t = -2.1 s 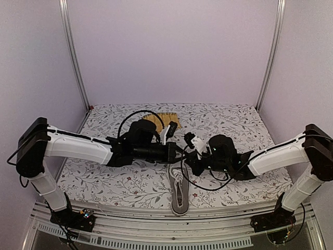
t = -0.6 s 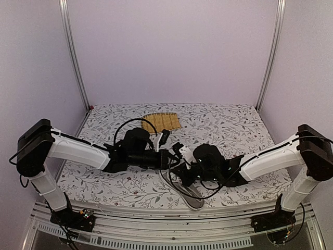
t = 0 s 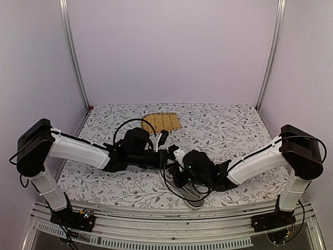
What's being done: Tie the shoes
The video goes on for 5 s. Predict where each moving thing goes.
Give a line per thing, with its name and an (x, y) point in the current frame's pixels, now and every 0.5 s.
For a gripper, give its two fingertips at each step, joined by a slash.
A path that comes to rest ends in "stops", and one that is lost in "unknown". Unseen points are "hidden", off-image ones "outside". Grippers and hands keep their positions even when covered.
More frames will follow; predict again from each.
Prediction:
robot's left gripper: (178, 162)/(178, 162) (176, 159)/(176, 159) (166, 159)/(174, 159) (153, 166)/(161, 168) (152, 168)/(155, 169) (156, 178)/(159, 180) (162, 177)/(165, 180) (165, 177)/(167, 179) (167, 175)/(167, 176) (164, 176)/(164, 176) (158, 181)/(158, 181)
robot's right gripper: (170, 170)/(170, 169) (162, 169)/(162, 169) (161, 169)/(161, 168) (162, 169)/(162, 169) (162, 168)/(162, 168) (162, 168)/(163, 168) (163, 168)/(163, 168) (163, 168)/(163, 168) (163, 168)/(163, 168) (165, 168)/(168, 166) (183, 160)/(189, 156)

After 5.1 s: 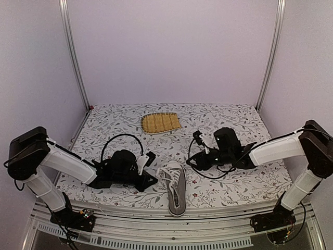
robot's left gripper: (157, 181)/(157, 181) (156, 182)/(156, 182) (156, 182)/(156, 182) (153, 183)/(153, 183) (151, 183)/(151, 183) (151, 184)/(151, 184) (150, 184)/(151, 184) (151, 183)/(151, 183) (146, 180)/(146, 180) (133, 171)/(134, 171) (155, 142)/(155, 142)
robot's right gripper: (187, 162)/(192, 159) (180, 165)/(185, 162) (181, 164)/(181, 164) (193, 150)/(193, 150) (190, 164)/(195, 161) (188, 168)/(193, 164) (182, 169)/(186, 164) (182, 164)/(182, 164) (206, 143)/(206, 143) (222, 136)/(222, 136) (173, 164)/(173, 164)

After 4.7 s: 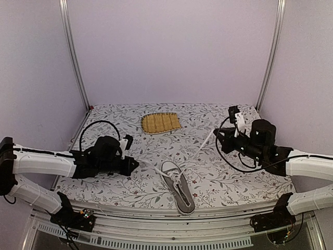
robot's left gripper: (137, 164)/(138, 164) (163, 135)/(163, 135) (170, 137)/(170, 137) (172, 137)/(172, 137) (173, 138)/(173, 138) (165, 171)/(174, 177) (170, 180)/(174, 183) (172, 183)/(172, 183) (168, 184)/(168, 184) (168, 190)/(168, 190) (168, 190)/(170, 192)
robot's right gripper: (213, 132)/(213, 132) (154, 187)/(155, 185) (167, 160)/(175, 148) (177, 142)/(184, 137) (173, 142)/(175, 141) (178, 139)/(178, 139) (178, 140)/(178, 140) (184, 135)/(184, 135) (211, 141)/(211, 141) (224, 160)/(224, 160) (222, 161)/(223, 161)

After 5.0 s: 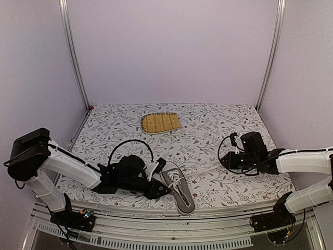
gray sneaker with white laces: (178, 187) (178, 187) (178, 187) (178, 187) (178, 187) (185, 181) stops
robot's left gripper: (167, 190)/(170, 192) (167, 195)/(172, 198) (168, 198)/(168, 198) (170, 186)/(170, 186) (168, 186)/(168, 186) (177, 177)/(177, 177) (173, 167)/(173, 167) (175, 166)/(175, 166) stops
robot's right gripper: (221, 160)/(223, 160) (217, 155)/(226, 155) (201, 177)/(206, 173) (206, 168)/(217, 167) (209, 170)/(218, 172) (212, 167)/(213, 167) (211, 154)/(211, 154) (180, 124)/(180, 124) (173, 138)/(181, 137) (176, 164)/(180, 161) (175, 165)/(176, 165)

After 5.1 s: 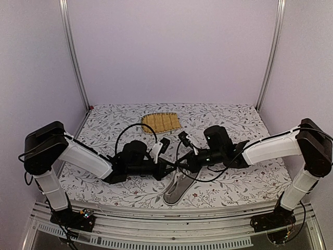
robot's left gripper: (176, 167)/(177, 167) (161, 162)/(168, 168) (164, 150)/(169, 154) (174, 163)/(177, 168) (181, 164)/(182, 166) (168, 175)/(168, 175) (163, 169)/(163, 169) (156, 174)/(159, 177) (151, 186)/(156, 190) (148, 190)/(152, 193) (146, 191)/(146, 191)

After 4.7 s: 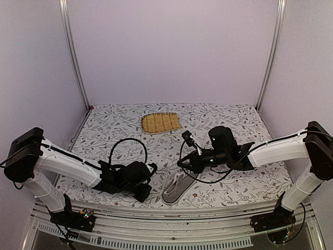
robot's left gripper: (148, 191)/(149, 192) (149, 186)/(149, 186) (167, 181)/(167, 181) (189, 186)/(193, 190) (164, 170)/(174, 175) (171, 164)/(180, 168) (178, 167)/(181, 168) (179, 166)/(179, 166) stops
robot's right gripper: (177, 165)/(177, 165) (177, 164)/(177, 164) (177, 163)/(177, 163) (177, 161)/(177, 161) (175, 161)/(175, 161) (175, 164)/(175, 163) (177, 163)/(177, 163) (177, 169)/(183, 165) (172, 185)/(178, 181) (176, 186)/(176, 186) (186, 173)/(186, 173)

